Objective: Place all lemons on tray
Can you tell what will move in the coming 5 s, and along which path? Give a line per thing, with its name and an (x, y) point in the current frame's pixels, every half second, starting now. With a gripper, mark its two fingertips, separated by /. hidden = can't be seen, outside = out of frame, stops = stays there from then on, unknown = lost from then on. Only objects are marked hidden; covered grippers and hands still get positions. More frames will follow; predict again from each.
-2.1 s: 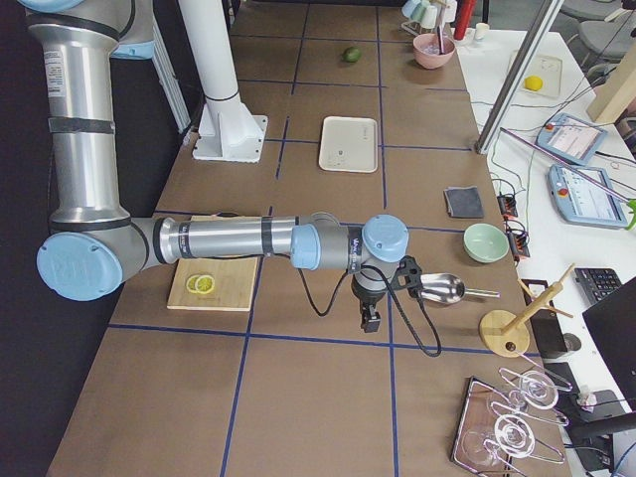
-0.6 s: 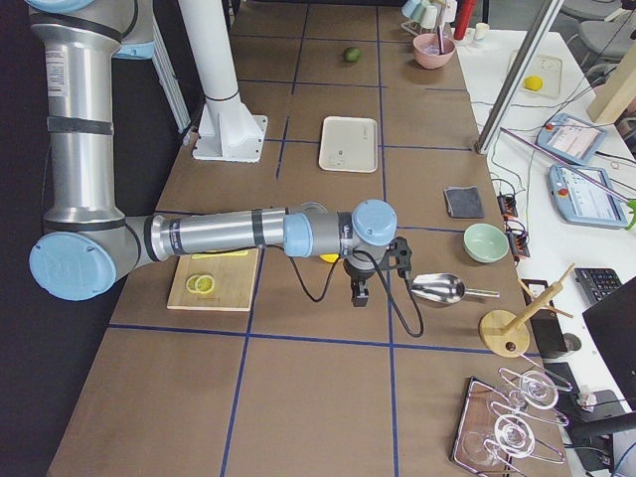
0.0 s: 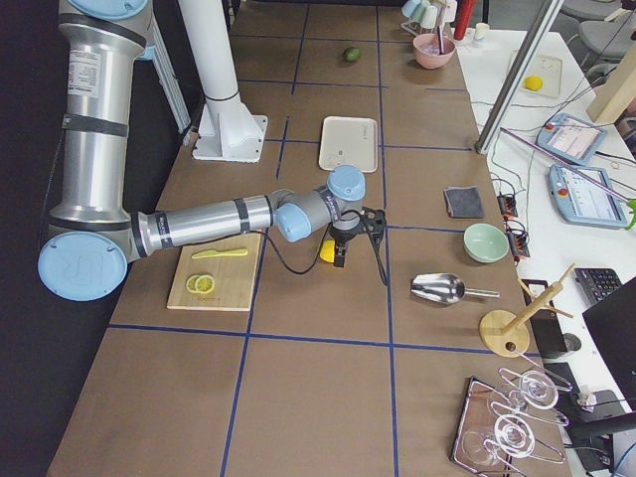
yellow lemon: (333, 251) (333, 251) (333, 251) (333, 251) (334, 247) (341, 202) (347, 171) (348, 158) (349, 148) stops
robot's right gripper: (343, 236)/(339, 263) (333, 231)/(327, 254) (333, 236)/(327, 258) (334, 242)/(328, 264) (334, 242)/(329, 259) (342, 204)/(340, 220) (349, 156)/(347, 170) (352, 143)/(349, 156) (349, 143)/(346, 155) stops

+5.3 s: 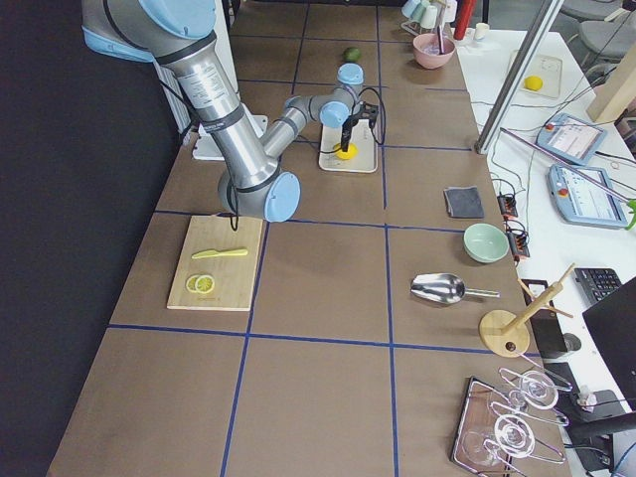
green lemon: (351, 55) (351, 55) (351, 55) (351, 55) (351, 55) (351, 55) (351, 55) (353, 55) (357, 61) (352, 89) (347, 117)
robot's left gripper: outside/(345, 3) (347, 14)/(346, 21) (348, 30)/(348, 38) (350, 41)/(350, 50) (350, 44)/(350, 54) (351, 47)/(351, 57) (350, 49)/(351, 59) (351, 51)/(351, 60) (360, 57)/(359, 63) (352, 89)/(348, 95) (350, 116)/(344, 123)
robot's right gripper: (348, 134)/(344, 152) (356, 130)/(350, 151) (366, 161)/(361, 186) (364, 177)/(360, 203) (363, 178)/(360, 205) stops

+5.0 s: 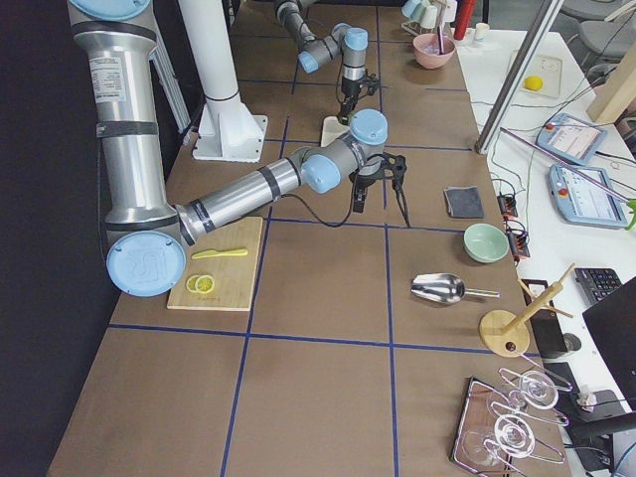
robot's left gripper: (350, 116)/(344, 123) (349, 121)/(344, 129) (349, 124)/(344, 131) (348, 125)/(343, 132) (348, 121)/(342, 132) (353, 107)/(347, 118) (358, 74)/(352, 85) (369, 24)/(360, 34) outside outside outside
robot's right gripper: (362, 182)/(358, 209) (362, 182)/(358, 208) (362, 182)/(358, 208) (362, 181)/(358, 208) (362, 181)/(358, 208) (362, 182)/(359, 208) (366, 192)/(364, 220) (367, 237)/(369, 267) (364, 281)/(369, 314) (360, 292)/(365, 327) (356, 295)/(361, 330)

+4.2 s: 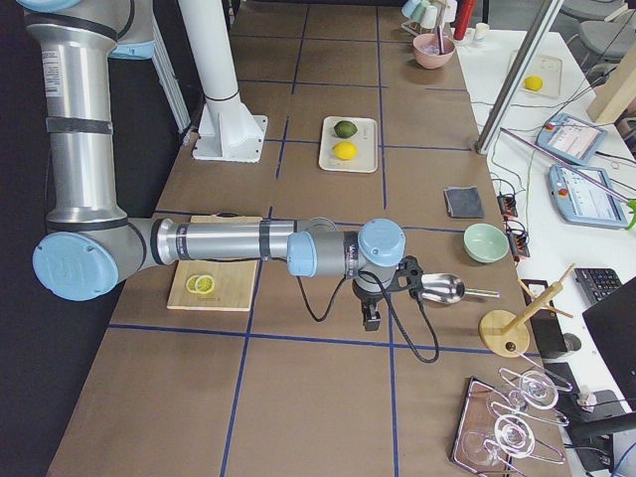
robot's left gripper: outside outside outside outside outside/(344, 1) outside/(346, 1) outside outside stops

